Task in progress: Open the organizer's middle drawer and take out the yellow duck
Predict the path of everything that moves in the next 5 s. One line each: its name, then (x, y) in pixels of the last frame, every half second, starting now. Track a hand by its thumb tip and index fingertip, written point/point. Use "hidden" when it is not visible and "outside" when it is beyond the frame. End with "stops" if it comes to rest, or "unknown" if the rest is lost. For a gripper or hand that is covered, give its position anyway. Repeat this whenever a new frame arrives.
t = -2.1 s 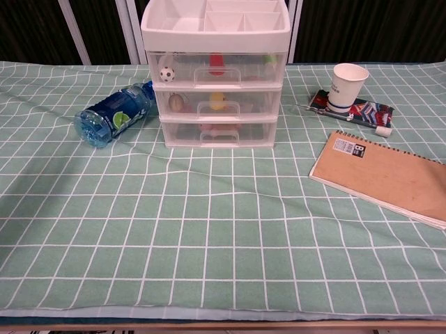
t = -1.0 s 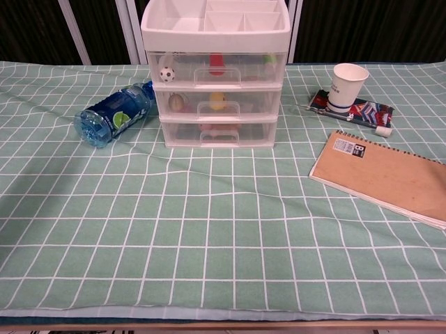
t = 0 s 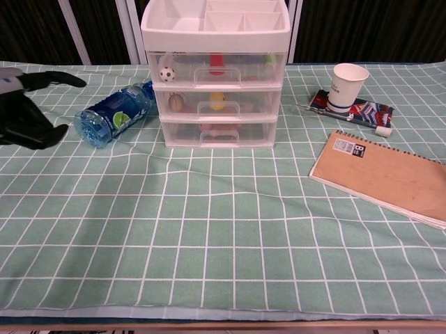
yellow rubber duck: (217, 101) (217, 101) (217, 101) (217, 101) (217, 101) (219, 102) (225, 107) stops
clear plastic drawer: (218, 96) (218, 96) (218, 96) (218, 96) (218, 96) (220, 97) (226, 102) stops
white drawer organizer: (217, 68) (217, 68) (217, 68) (217, 68) (217, 68) (219, 68) (225, 69) stops
robot hand: (66, 127)/(85, 84) (182, 133)/(189, 104) (214, 136)/(214, 111) (231, 135)/(227, 112) (233, 134)/(227, 113) (244, 135)/(239, 116) (245, 138)/(247, 124) (242, 145)/(251, 135) (230, 134)/(243, 117) (216, 115)/(229, 102) (214, 111)/(228, 94)

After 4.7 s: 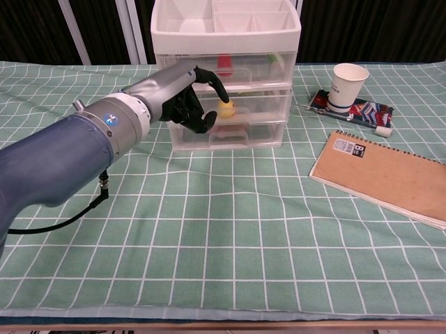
yellow rubber duck: (226, 109) (226, 109) (226, 110) (222, 120) (211, 132) (204, 141) (200, 148) (198, 151) stops
clear plastic drawer: (227, 103) (227, 103) (227, 105) (225, 114) (217, 124) (210, 132) (205, 138) (203, 141) stops
white drawer organizer: (226, 70) (226, 70) (226, 70) (226, 72) (222, 75) stops
robot hand: (213, 113)/(227, 102) (215, 109)/(229, 90) (207, 118)/(219, 105) (196, 125)/(207, 121) (180, 131)/(191, 131) (170, 137)/(182, 138) (164, 140)/(176, 139) (172, 133)/(191, 117) (181, 128)/(210, 99) (180, 138)/(218, 122) (179, 139)/(218, 126)

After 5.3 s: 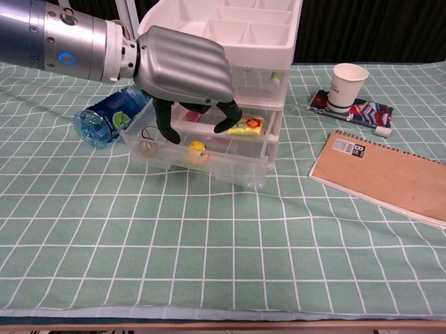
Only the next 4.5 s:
yellow rubber duck: (197, 152) (197, 152) (196, 154) (198, 139) (186, 106) (104, 102) (62, 156) (68, 194) (76, 205) (75, 205)
robot hand: (178, 141)/(216, 130) (175, 148)/(213, 143) (180, 151)/(206, 149) (185, 138)/(208, 134) (172, 108)/(195, 98) (90, 106)/(112, 92) (49, 160)/(70, 145) (56, 198)/(77, 185) (63, 197)/(94, 169) (59, 176)/(107, 128)

